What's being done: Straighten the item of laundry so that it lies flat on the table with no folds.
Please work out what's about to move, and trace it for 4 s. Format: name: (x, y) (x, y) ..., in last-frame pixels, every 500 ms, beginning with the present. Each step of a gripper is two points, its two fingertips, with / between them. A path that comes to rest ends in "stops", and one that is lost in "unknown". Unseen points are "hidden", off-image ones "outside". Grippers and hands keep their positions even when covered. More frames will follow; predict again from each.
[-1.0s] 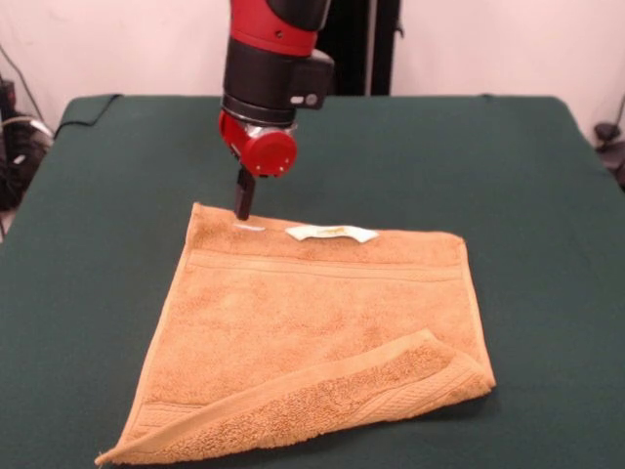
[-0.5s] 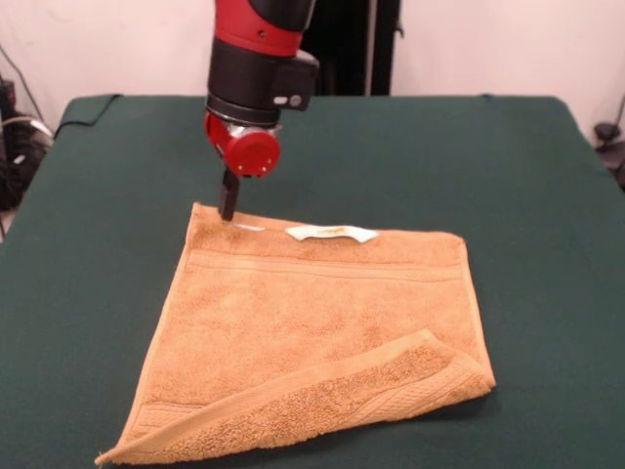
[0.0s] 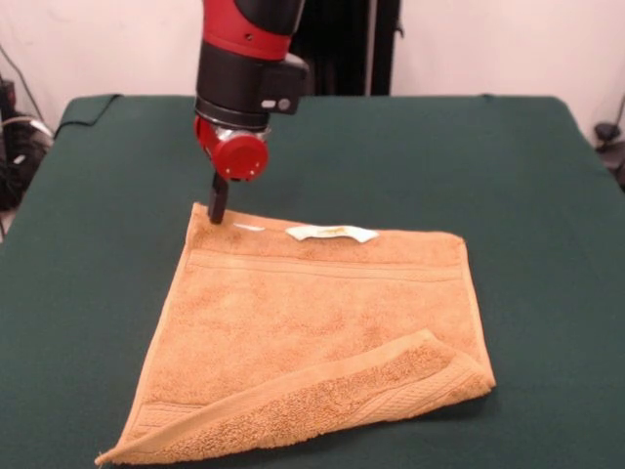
gripper: (216, 221)/(216, 221) (215, 243)/(215, 243) (208, 256)/(208, 256) (193, 270)/(193, 270) (191, 270)/(191, 270) (196, 274)/(196, 274) (201, 290)/(201, 290) (224, 335)/(224, 335) (213, 367)/(213, 367)

